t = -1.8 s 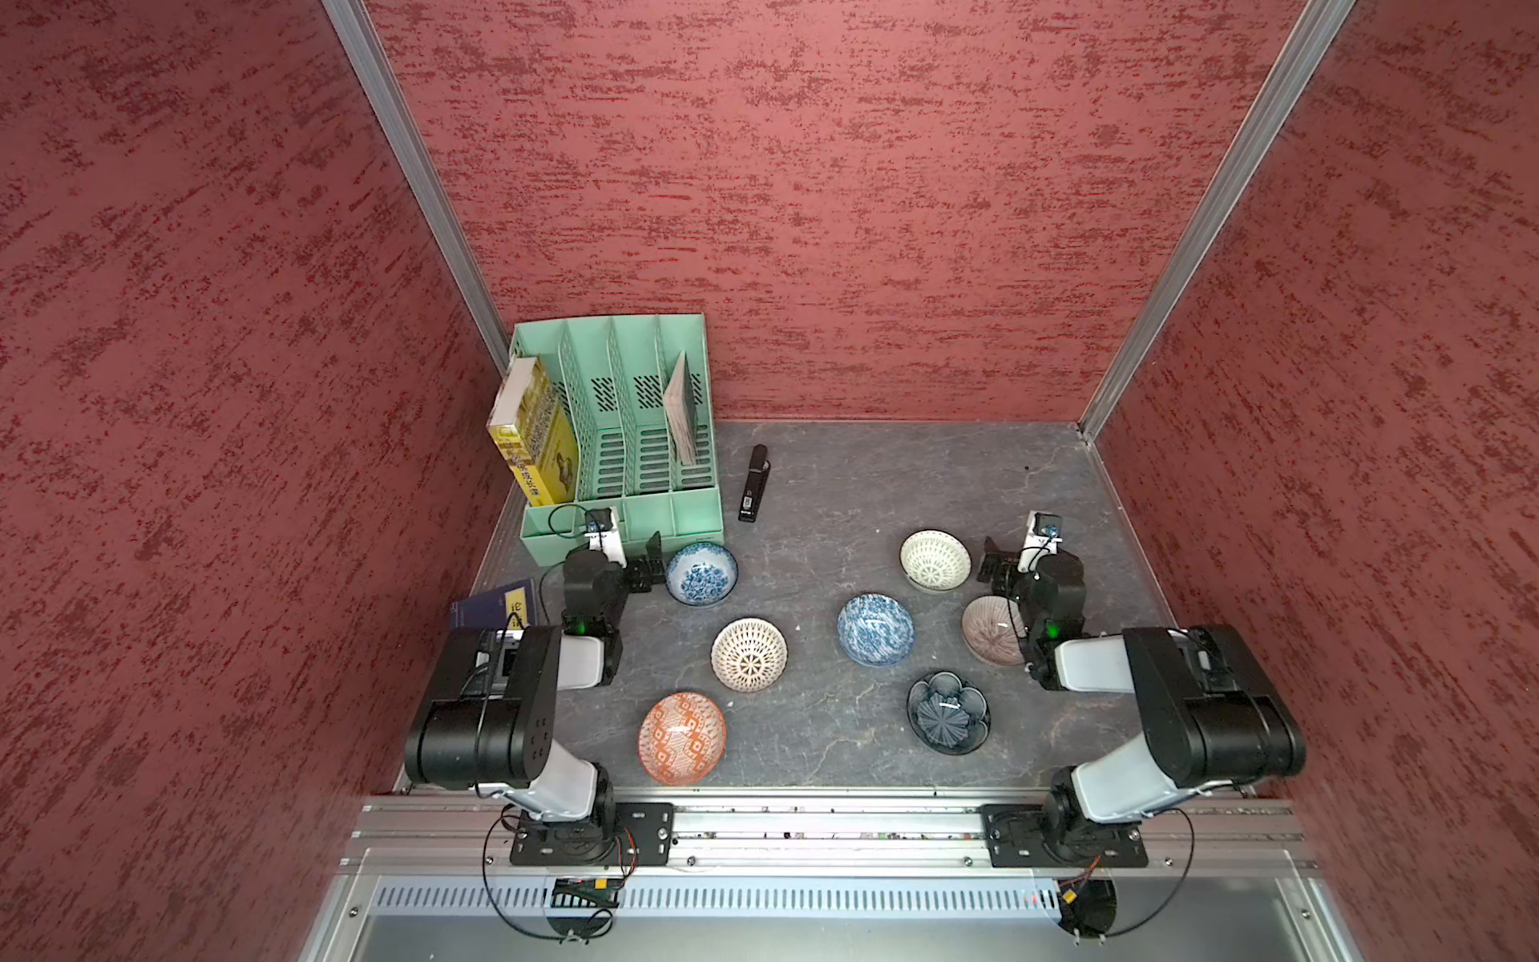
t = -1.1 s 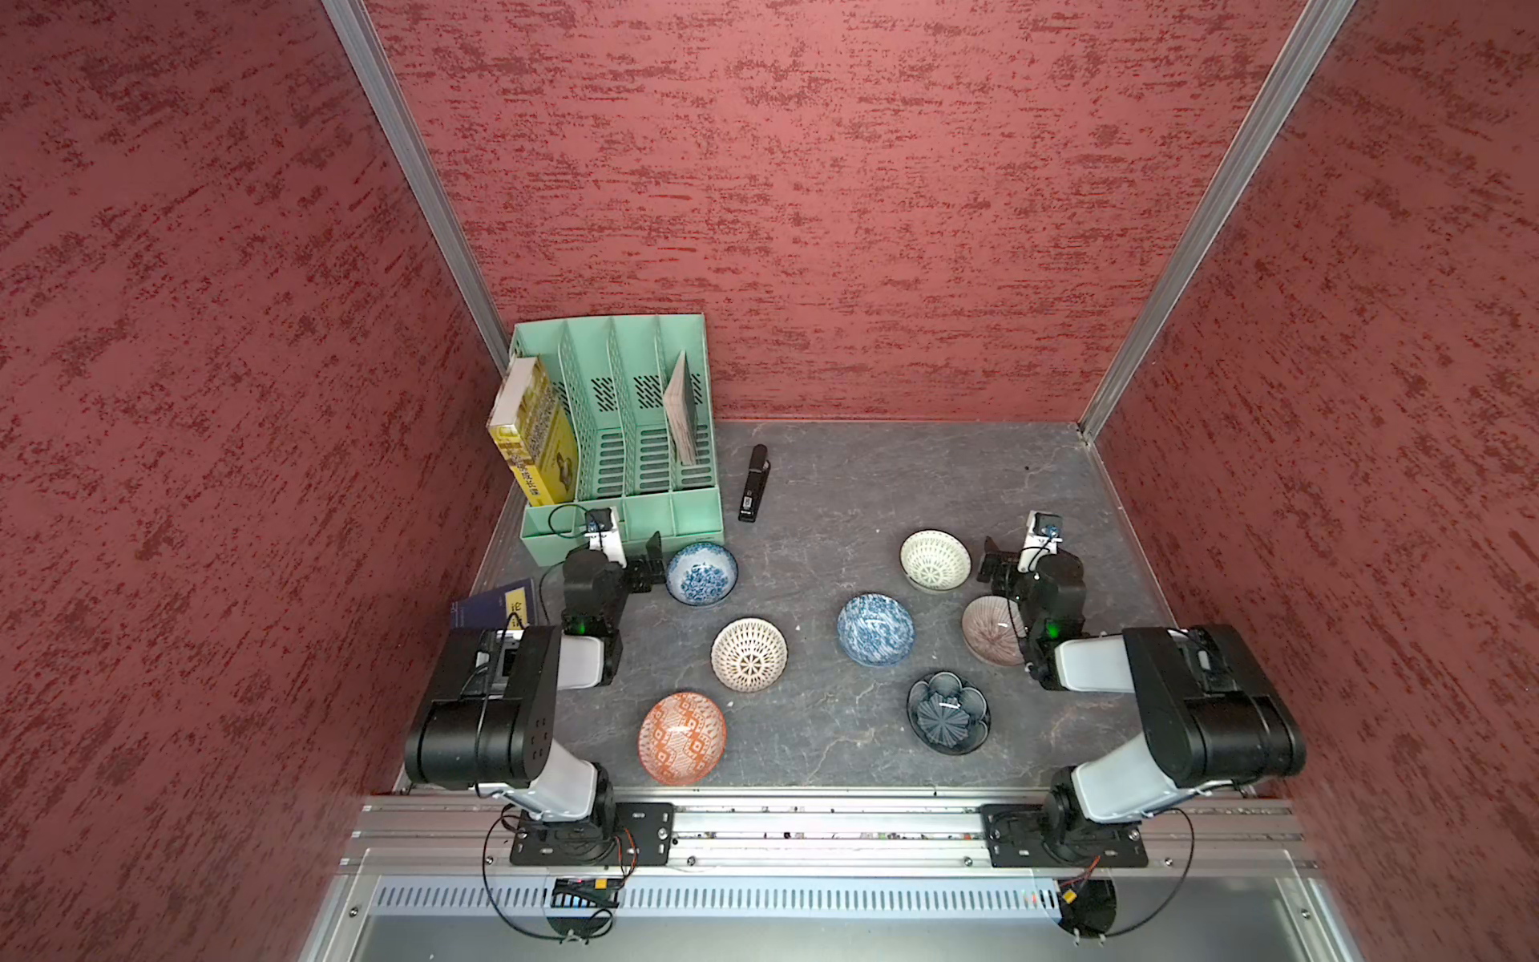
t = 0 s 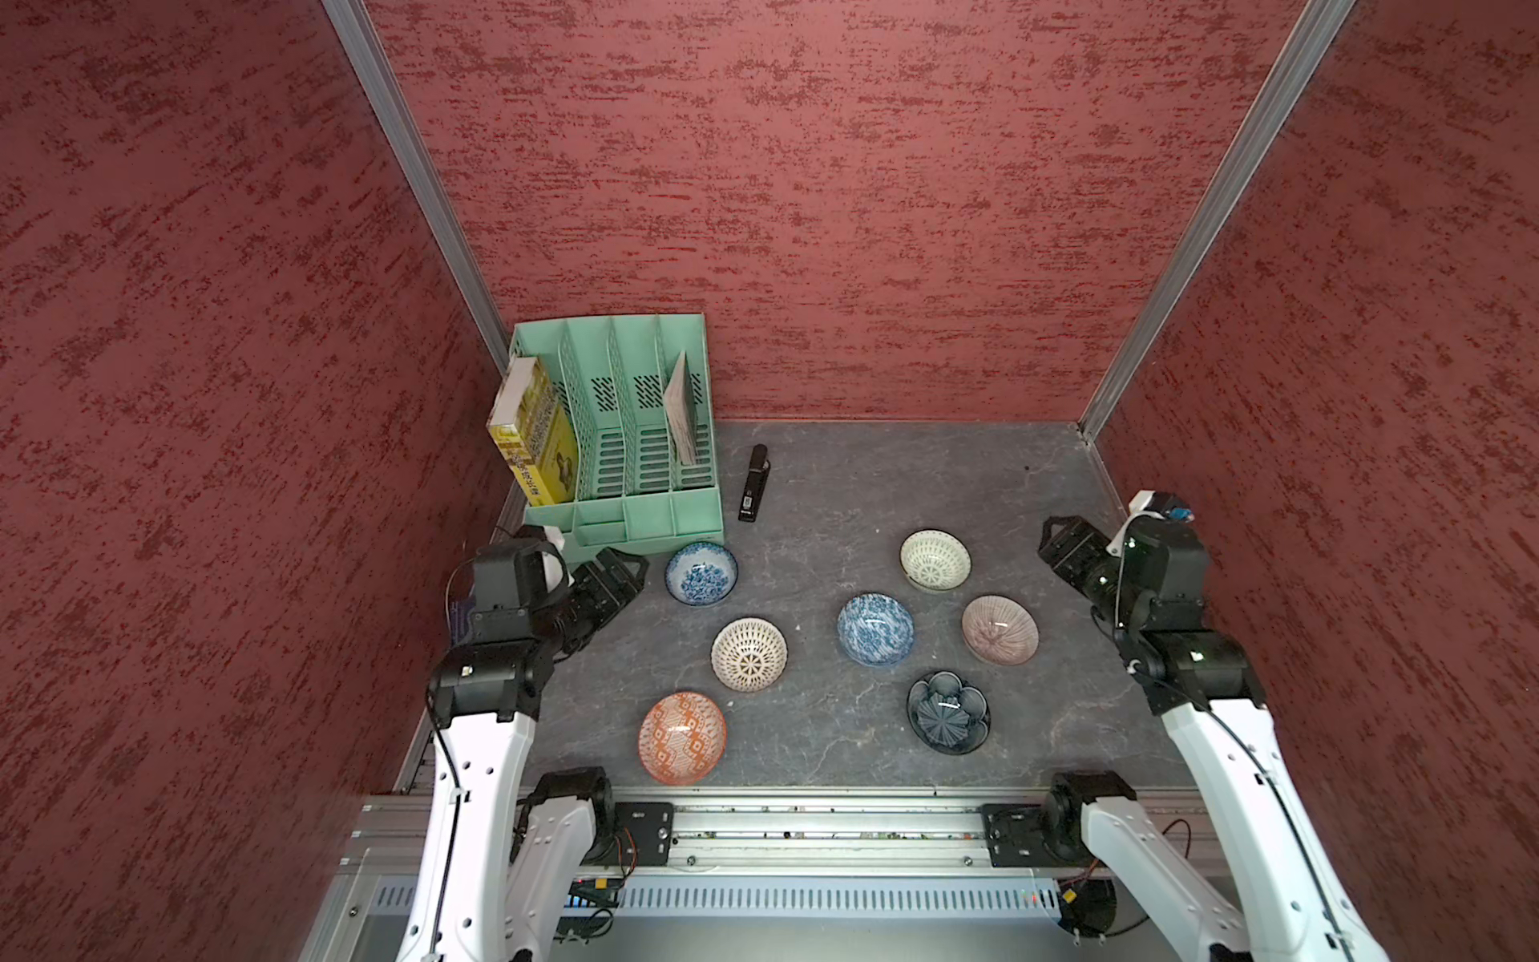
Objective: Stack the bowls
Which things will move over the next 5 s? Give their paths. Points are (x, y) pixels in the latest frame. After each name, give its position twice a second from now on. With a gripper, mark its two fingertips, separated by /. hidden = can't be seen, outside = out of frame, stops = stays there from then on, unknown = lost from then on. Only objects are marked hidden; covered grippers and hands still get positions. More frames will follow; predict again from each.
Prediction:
pink patterned bowl: (998, 630) (998, 630) (998, 630) (998, 630) (994, 630) (992, 594) (968, 562) (855, 580) (809, 594) (791, 604) (774, 613)
robot's left gripper: (608, 599)/(646, 563) (631, 644)/(664, 604) (635, 651)/(665, 612) (636, 647)/(665, 610) (636, 647)/(665, 611) (637, 640)/(665, 606) (653, 593)/(686, 566) (715, 573)/(750, 558) (754, 591)/(774, 587) (751, 607)/(754, 607) (737, 613)/(740, 612)
robot's right gripper: (1046, 522)/(1082, 552) (1018, 603)/(1052, 631) (1020, 644)/(1044, 665) (1017, 654)/(1036, 670) (1021, 658)/(1025, 661) (1032, 646)/(1035, 649) (998, 573)/(1002, 576) (879, 581)/(884, 582) (839, 602)/(844, 602) (828, 602)/(832, 602) (810, 583)/(857, 584)

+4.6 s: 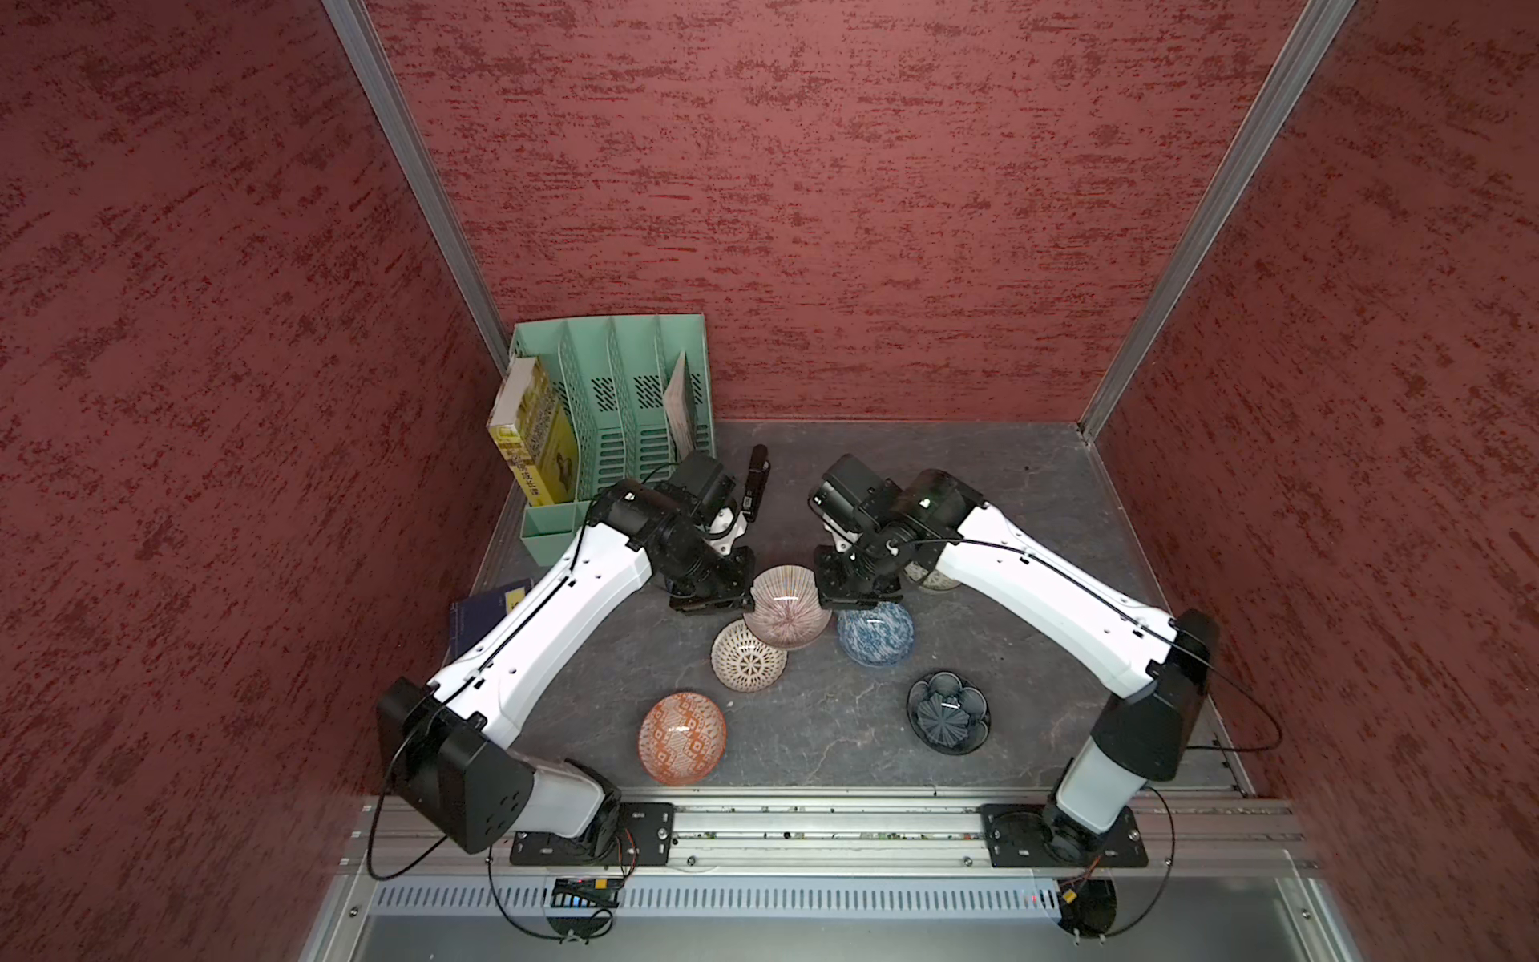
pink patterned bowl: (786, 606) (770, 615) (756, 630) (753, 639) stops
robot's left gripper: (748, 609)/(751, 608) (729, 620)/(732, 620) (720, 632)/(723, 632) (719, 644)/(722, 643) (716, 643)/(719, 642) (717, 647)/(719, 647) (718, 652)/(721, 652) (714, 653)/(732, 650) (705, 660)/(733, 655) (714, 665)/(725, 663) (718, 669)/(725, 668)
robot's right gripper: (825, 602)/(829, 603) (827, 567)/(874, 570) (855, 571)/(900, 576) (850, 577)/(892, 582) (847, 579)/(888, 584) stops

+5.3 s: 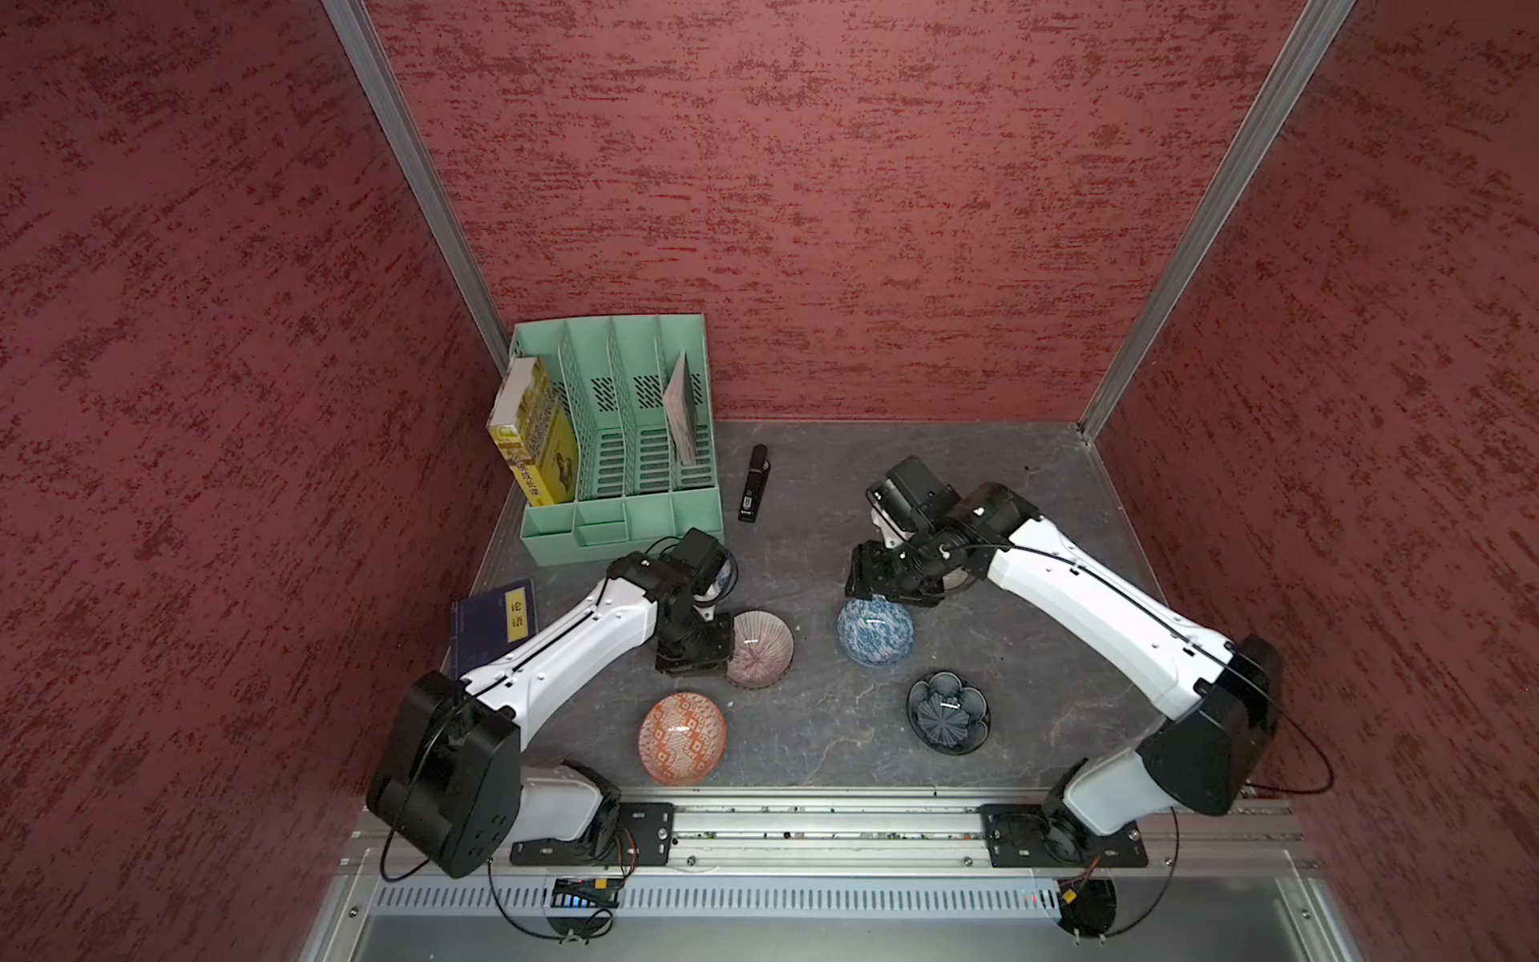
white bowl with green pattern: (935, 560) hidden hidden (935, 560) (935, 560) (933, 559) (920, 550) (863, 553) (821, 585) (800, 602) (797, 605)
robot's left gripper: (720, 672)/(726, 671) (719, 668)/(725, 668) (700, 656)/(723, 652) (686, 642)/(711, 634) (686, 641)/(711, 633) (687, 640)/(712, 633) (686, 639)/(711, 631) (710, 596)/(733, 587) (741, 595)/(764, 588) (753, 609)/(763, 607) (754, 611)/(762, 609)
robot's right gripper: (848, 591)/(888, 596) (850, 593)/(890, 598) (879, 583)/(918, 590) (961, 560)/(982, 570) (963, 569)/(974, 575) (958, 574)/(966, 578) (958, 574)/(962, 576) (895, 558)/(898, 559) (836, 596)/(840, 596) stops

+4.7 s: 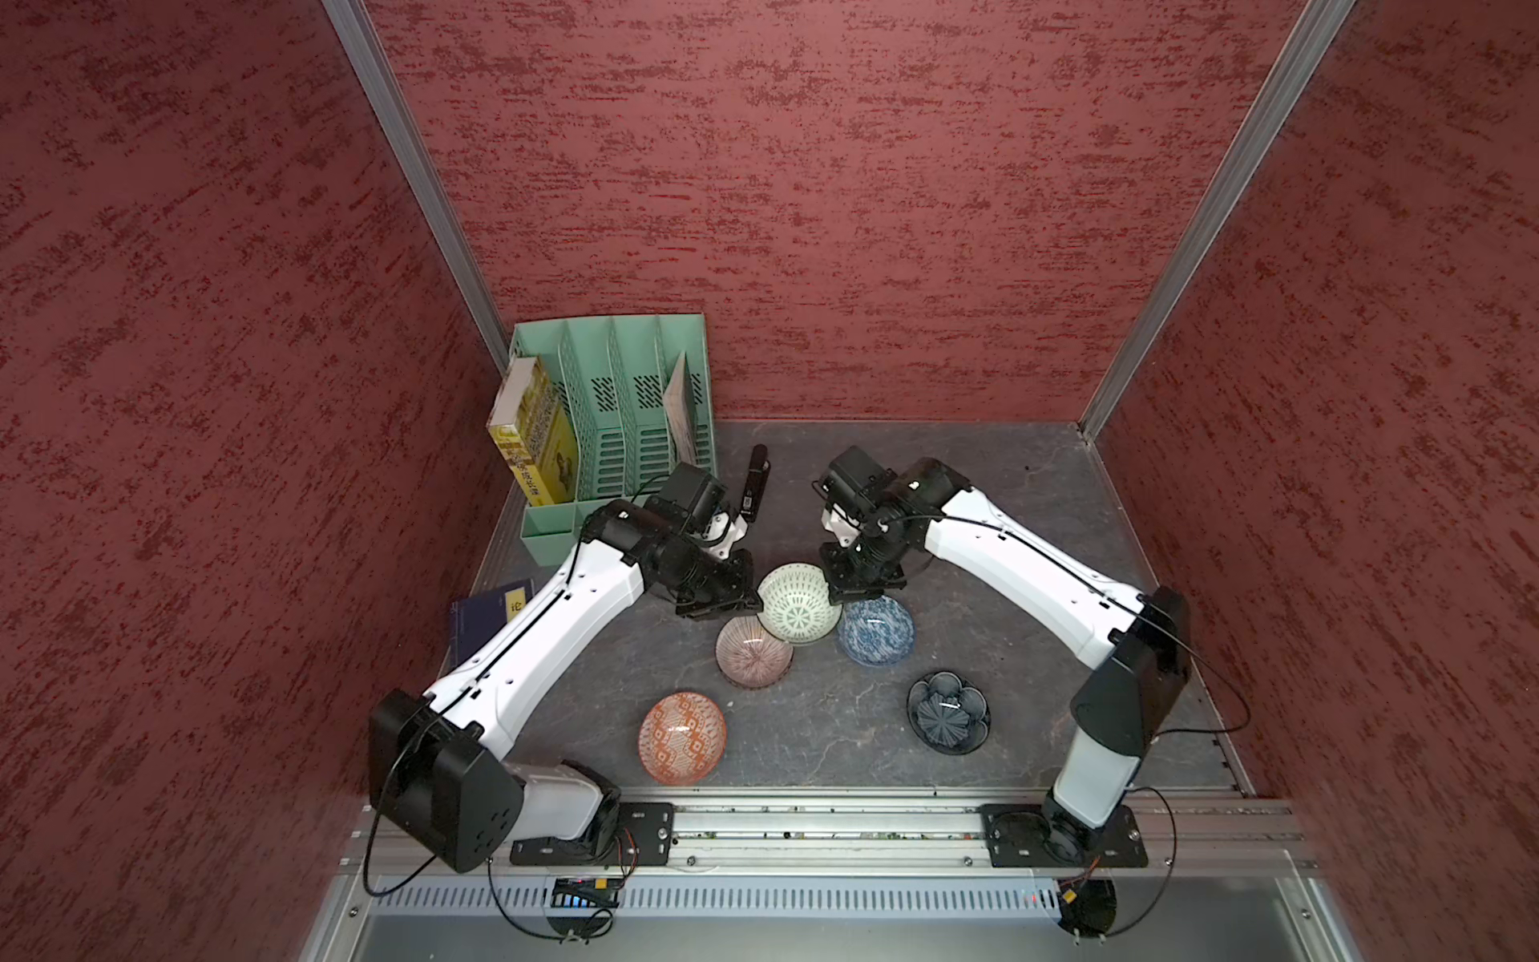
white bowl with green pattern: (798, 604) (796, 606) (788, 610) (768, 613) (760, 626) (757, 634) stops
robot's left gripper: (755, 609)/(761, 608) (751, 611)/(760, 609) (752, 613)/(755, 612) (724, 621)/(727, 620) (719, 638)/(722, 637) (720, 640)/(724, 640) (720, 647)/(724, 646) (718, 649)/(730, 646) (707, 647)/(732, 642) (692, 647)/(722, 641) (694, 649)/(724, 641)
robot's right gripper: (832, 601)/(836, 601) (828, 603)/(832, 602) (825, 604)/(830, 604) (820, 586)/(860, 583) (834, 587)/(873, 584) (836, 592)/(876, 589) (839, 595)/(878, 592) (839, 595)/(878, 593) (849, 596)/(888, 594) (938, 632)/(974, 637) (971, 684)/(997, 691)

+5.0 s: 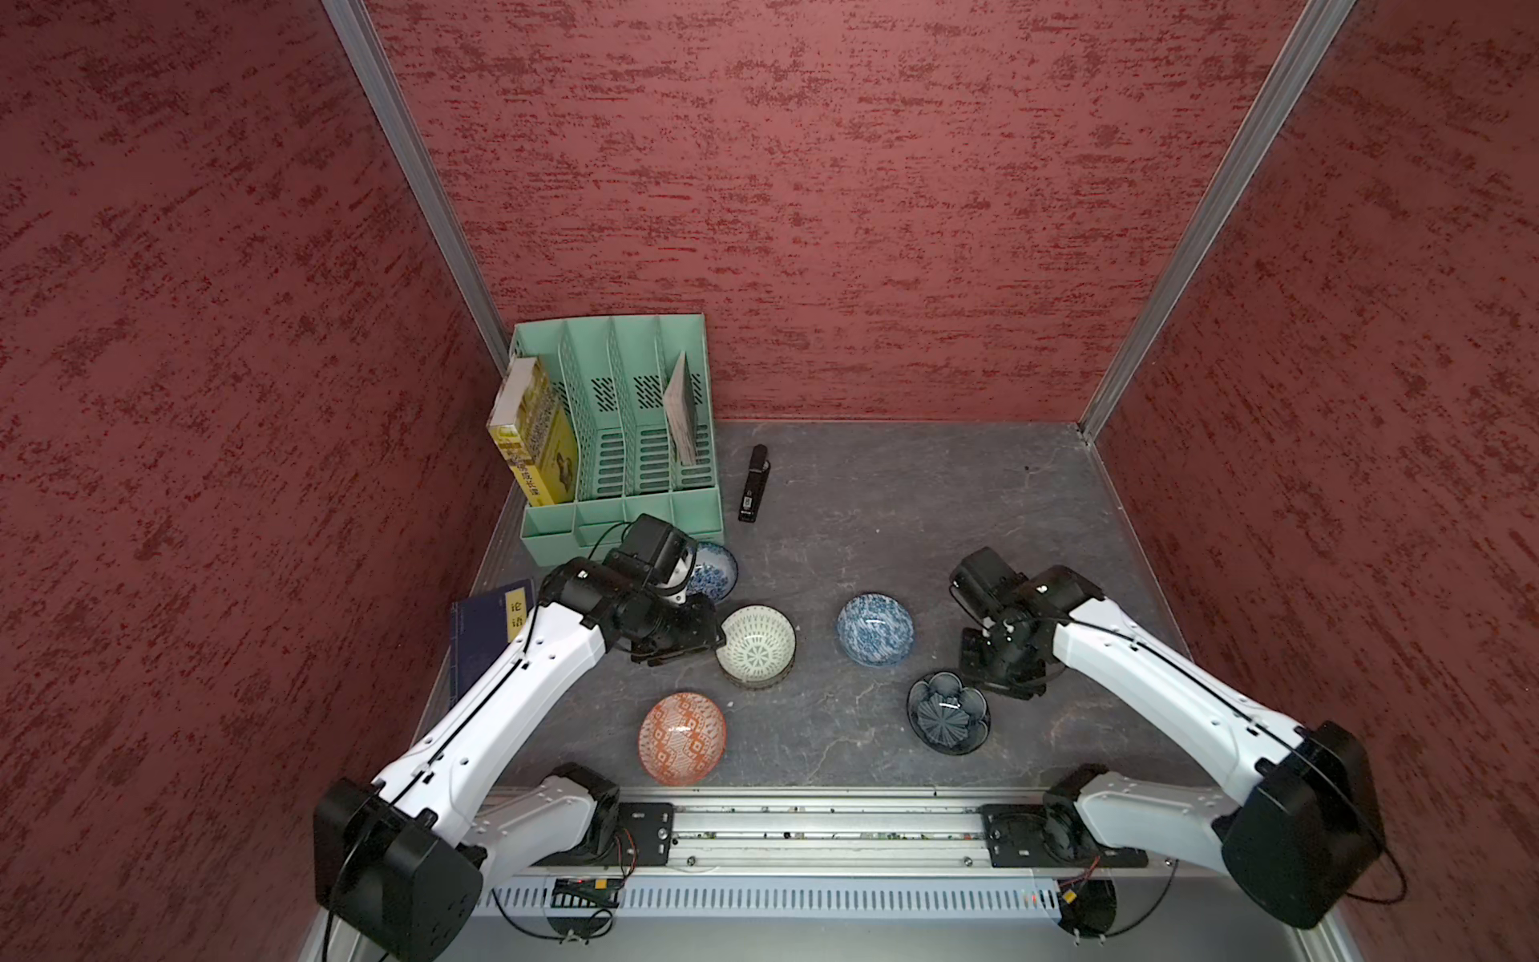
dark blue petal-pattern bowl: (947, 712) (947, 712) (947, 712) (947, 712) (945, 711) (944, 703) (937, 682) (867, 633) (825, 626) (806, 623) (796, 623)
robot's left gripper: (694, 649)/(724, 641) (696, 650)/(726, 642) (696, 652)/(726, 644) (698, 652)/(728, 645) (699, 656)/(728, 649) (698, 655)/(728, 649) (702, 646)/(732, 640) (739, 593)/(766, 588) (758, 609)/(777, 607) (760, 623)/(770, 622) (756, 623)/(759, 623)
robot's right gripper: (969, 683)/(997, 689) (979, 704)/(995, 708) (976, 704)/(991, 708) (976, 711)/(990, 715) (978, 726)/(989, 729) (977, 726)/(982, 728) (981, 693)/(986, 694) (892, 632)/(896, 632) (846, 625)/(850, 625) (844, 623)/(848, 623) (834, 623)/(838, 623)

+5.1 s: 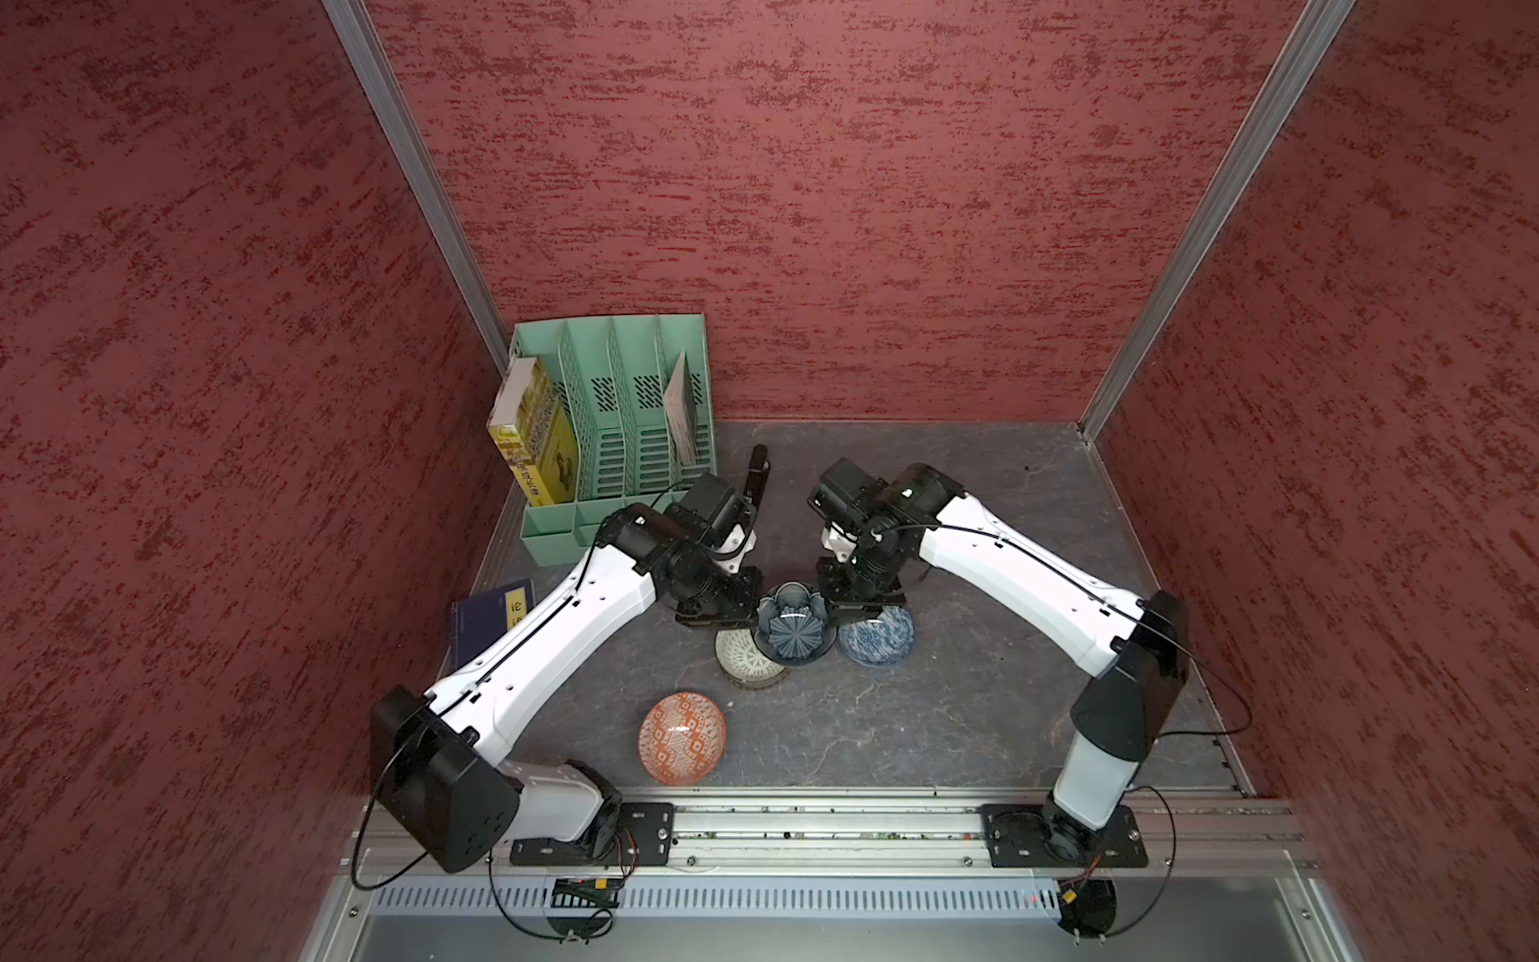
dark blue petal-pattern bowl: (794, 623) (762, 628) (755, 633) stops
robot's left gripper: (753, 623)/(756, 623) (722, 627)/(725, 627) (713, 636)/(716, 636) (716, 640)/(719, 639) (717, 642)/(720, 642) (718, 645)/(720, 644) (704, 647)/(731, 641) (665, 632)/(694, 621) (652, 706)/(682, 691) (638, 748)/(666, 731) (639, 757)/(657, 746)
robot's right gripper: (830, 623)/(835, 623) (816, 585)/(847, 584) (838, 592)/(868, 593) (838, 595)/(863, 595) (836, 594)/(862, 595) (838, 599)/(862, 600) (838, 601)/(864, 602) (839, 601)/(867, 600) (842, 603)/(870, 601) (850, 619)/(877, 616) (852, 624)/(879, 621)

